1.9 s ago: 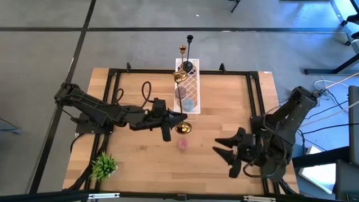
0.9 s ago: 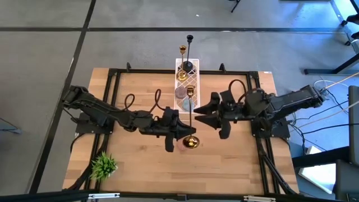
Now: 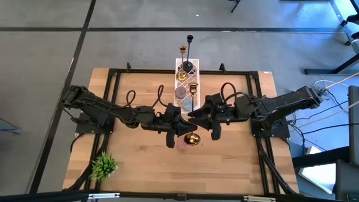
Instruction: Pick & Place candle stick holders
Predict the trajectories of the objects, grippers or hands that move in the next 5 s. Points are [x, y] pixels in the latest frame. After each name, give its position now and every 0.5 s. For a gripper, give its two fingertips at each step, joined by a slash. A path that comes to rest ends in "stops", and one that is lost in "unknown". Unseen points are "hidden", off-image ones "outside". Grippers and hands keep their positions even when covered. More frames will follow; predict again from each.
gold candlestick holder: [192, 115] [192, 115] [193, 113] [198, 101] [197, 83] [194, 72] [194, 67] [195, 66] [195, 66] [194, 67] [194, 69]
robot's left gripper: [197, 128]/[197, 128] [197, 128]/[197, 128] [197, 120]/[197, 122] [183, 103]/[184, 105] [170, 84]/[172, 86] [171, 78]/[173, 80] [154, 64]/[156, 65] stops
robot's right gripper: [188, 121]/[188, 115] [187, 118]/[187, 117] [188, 115]/[188, 114] [194, 101]/[194, 101] [193, 82]/[193, 81] [189, 72]/[189, 71] [190, 65]/[190, 64] [192, 65]/[193, 65] [192, 64]/[193, 64] [191, 66]/[191, 66] [191, 67]/[191, 67]

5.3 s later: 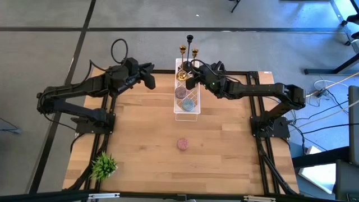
robot's left gripper: [152, 63]/[154, 65] [152, 64]/[154, 66] [152, 65]/[155, 66] [152, 65]/[155, 66] [153, 66]/[155, 68] [153, 66]/[155, 68] [153, 66]/[155, 68] [153, 66]/[155, 68] [153, 67]/[156, 68] [160, 77]/[162, 79] [163, 98]/[163, 100]
robot's right gripper: [191, 67]/[192, 67] [190, 68]/[191, 67] [191, 67]/[192, 67] [190, 67]/[191, 66] [187, 68]/[188, 67] [187, 69]/[189, 68] [187, 69]/[191, 67] [188, 69]/[194, 66] [192, 74]/[198, 70] [193, 101]/[196, 96] [205, 139]/[205, 134]

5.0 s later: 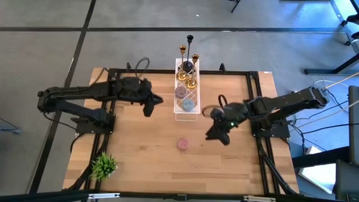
robot's left gripper: [163, 98]/[163, 100] [163, 120]/[164, 122] [167, 131]/[168, 133] [171, 138]/[172, 140] [170, 138]/[171, 140] [171, 143]/[172, 144] [164, 148]/[165, 148] [160, 147]/[161, 148] [159, 149]/[159, 150] stops
robot's right gripper: [205, 139]/[205, 134] [221, 170]/[219, 163] [219, 168]/[219, 160] [215, 172]/[215, 161] [211, 174]/[210, 162] [191, 163]/[192, 147] [178, 168]/[179, 154] [181, 168]/[184, 154] [184, 155]/[189, 142] [180, 150]/[185, 138] [179, 147]/[185, 135]

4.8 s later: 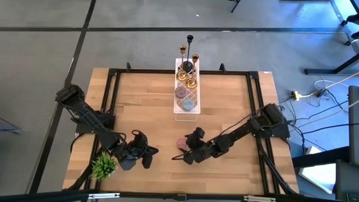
pink round candle tin: [182, 144] [182, 144] [182, 144] [182, 144] [180, 144] [172, 146] [173, 147] [179, 144] [190, 133] [206, 116] [209, 105]
robot's left gripper: [158, 150]/[159, 151] [158, 151]/[158, 151] [158, 150]/[158, 151] [157, 150]/[158, 151] [157, 150]/[158, 151] [157, 149]/[158, 150] [157, 148]/[158, 148] [159, 142]/[160, 143] [164, 134]/[164, 134] [171, 116]/[172, 117] [167, 103]/[168, 104]
robot's right gripper: [179, 148]/[185, 136] [179, 147]/[185, 135] [178, 149]/[183, 138] [178, 149]/[184, 137] [178, 149]/[183, 139] [168, 151]/[172, 140] [169, 155]/[173, 142] [175, 149]/[179, 136] [185, 139]/[190, 126] [202, 120]/[207, 108] [205, 111]/[209, 99]

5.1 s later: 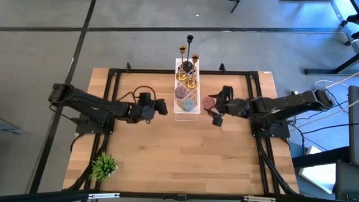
pink round candle tin: [209, 103] [203, 95] [199, 91] [197, 93] [195, 93] stops
robot's left gripper: [164, 100]/[165, 100] [158, 88]/[159, 88] [156, 86]/[157, 86] stops
robot's right gripper: [204, 109]/[208, 97] [196, 101]/[200, 90] [193, 96]/[197, 86] [193, 98]/[197, 88] [191, 98]/[195, 88] stops

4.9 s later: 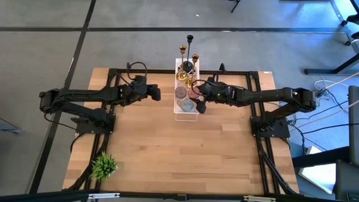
robot's left gripper: [157, 85]/[158, 85] [157, 85]/[157, 85] [156, 85]/[157, 85] [156, 85]/[157, 85] [156, 85]/[157, 85] [157, 84]/[158, 84] [158, 83]/[159, 83] [160, 86]/[161, 87] [160, 88]/[161, 88] [161, 88]/[161, 89] [163, 92]/[164, 92]
robot's right gripper: [190, 98]/[194, 88] [189, 99]/[194, 88] [189, 99]/[194, 88] [189, 99]/[194, 87] [192, 97]/[197, 84] [198, 100]/[203, 87] [207, 104]/[212, 90] [212, 117]/[215, 103] [216, 120]/[221, 107] [218, 119]/[221, 113] [217, 119]/[218, 117]

